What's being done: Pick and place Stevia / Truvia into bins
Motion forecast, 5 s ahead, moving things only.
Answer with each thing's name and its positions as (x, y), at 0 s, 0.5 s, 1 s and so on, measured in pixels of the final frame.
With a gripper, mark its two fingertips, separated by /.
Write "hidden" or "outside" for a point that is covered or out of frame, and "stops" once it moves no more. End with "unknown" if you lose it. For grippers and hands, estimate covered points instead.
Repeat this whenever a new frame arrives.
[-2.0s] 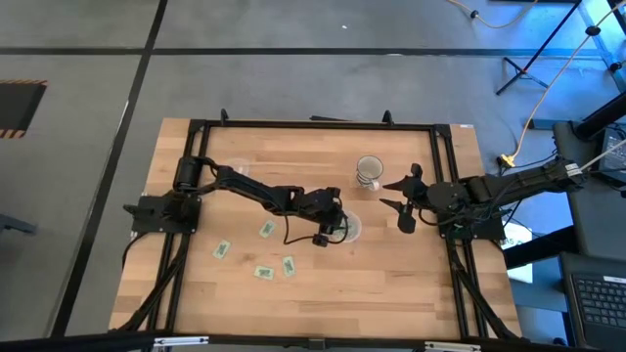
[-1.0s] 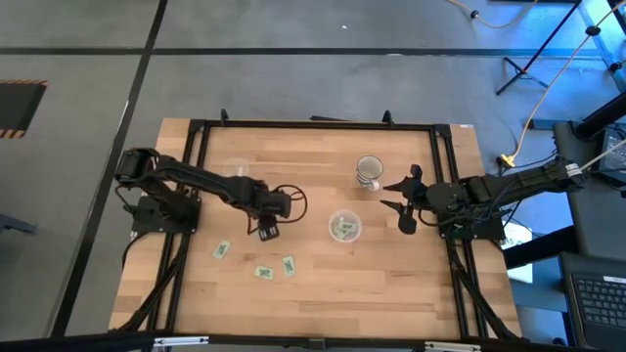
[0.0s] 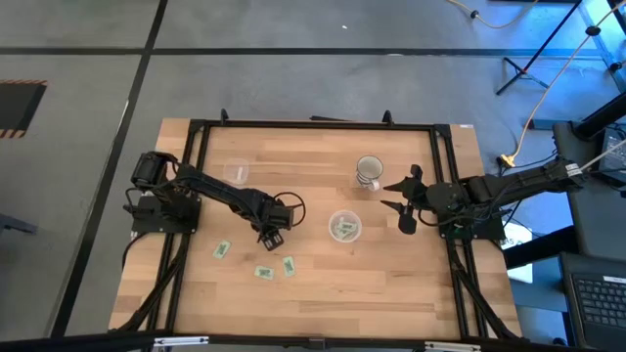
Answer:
robot's left gripper: (265, 225)/(270, 234) (265, 227)/(269, 233) (268, 228)/(270, 232) (268, 229)/(269, 230) (285, 226)/(285, 226) (332, 221)/(332, 222) (341, 220)/(341, 220) (344, 224)/(344, 224) (344, 224)/(344, 225) (343, 222)/(344, 224) (343, 201)/(343, 205)

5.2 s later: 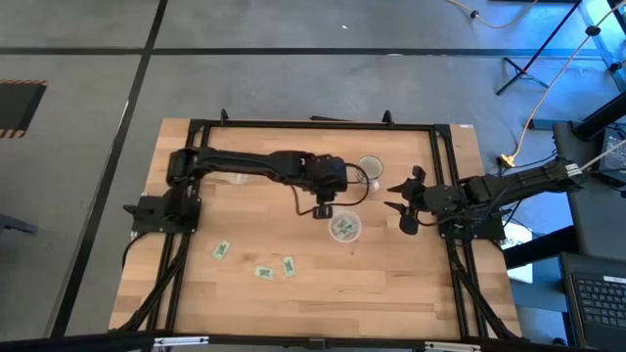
robot's left gripper: (336, 191)/(336, 195) (317, 213)/(315, 223) (301, 243)/(298, 254) (294, 247)/(291, 257) (293, 261)/(285, 268) (294, 264)/(285, 268) (293, 263)/(284, 267) (292, 263)/(285, 266) (291, 263)/(285, 265) (296, 256)/(291, 259) (296, 254)/(293, 256)

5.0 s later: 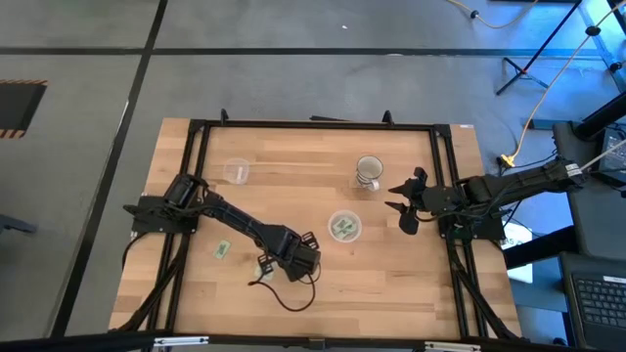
robot's left gripper: (296, 254)/(293, 256) (295, 258)/(291, 260) (294, 258)/(293, 258) (293, 253)/(293, 253) (315, 240)/(315, 241) (349, 227)/(348, 228) (347, 224)/(345, 227) (326, 218)/(323, 224) (290, 245)/(285, 257) (274, 266)/(270, 278) (268, 268)/(265, 281)

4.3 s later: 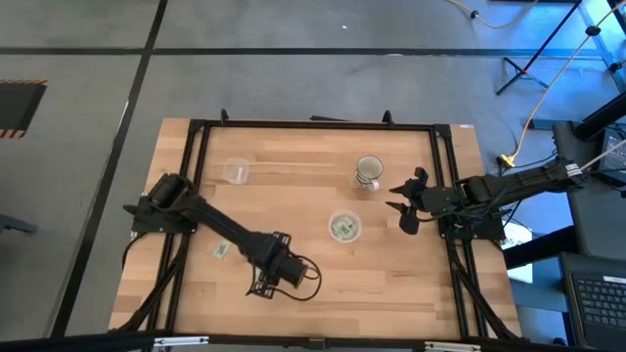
robot's left gripper: (280, 263)/(276, 275) (269, 268)/(265, 281) (269, 269)/(265, 281) (269, 269)/(266, 278) (269, 269)/(266, 277) (269, 270)/(268, 275) (271, 265)/(270, 268) (292, 249)/(291, 251) (340, 219)/(339, 222) (346, 223)/(345, 226) (345, 225)/(344, 228)

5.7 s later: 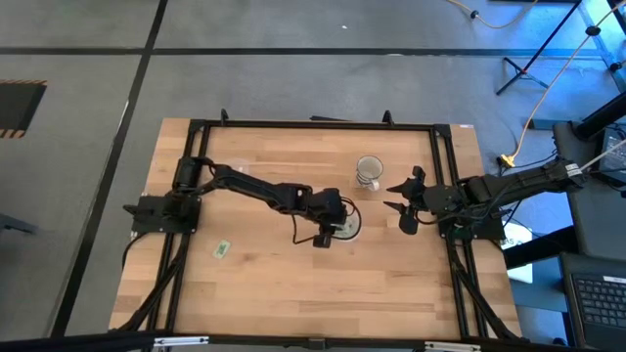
robot's left gripper: (344, 220)/(343, 229) (298, 206)/(298, 215) (236, 232)/(243, 241) (217, 244)/(227, 253) (218, 248)/(227, 256) (219, 250)/(226, 256) (219, 251)/(223, 255) (220, 251)/(223, 255) stops

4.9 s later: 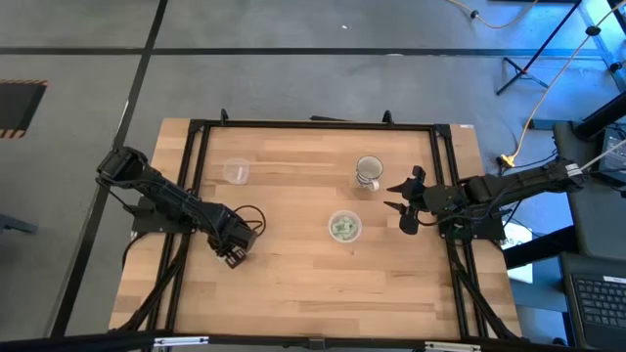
green sweetener packet: (222, 249) hidden (315, 219) (340, 220) (344, 224) stops
robot's left gripper: (224, 252)/(224, 252) (264, 253)/(264, 253) (314, 220)/(314, 220) (337, 216)/(337, 216) (341, 220)/(341, 220) (340, 219)/(340, 222) (323, 194)/(324, 199) (285, 184)/(286, 188) (260, 179)/(260, 183) (245, 173)/(246, 177) (237, 169)/(239, 173)
robot's right gripper: (384, 203)/(387, 191) (384, 203)/(387, 191) (384, 203)/(387, 191) (383, 202)/(386, 190) (383, 203)/(386, 190) (383, 203)/(386, 190) (384, 203)/(387, 191) (388, 200)/(391, 189) (389, 199)/(391, 187) (398, 196)/(400, 184) (403, 195)/(405, 183)

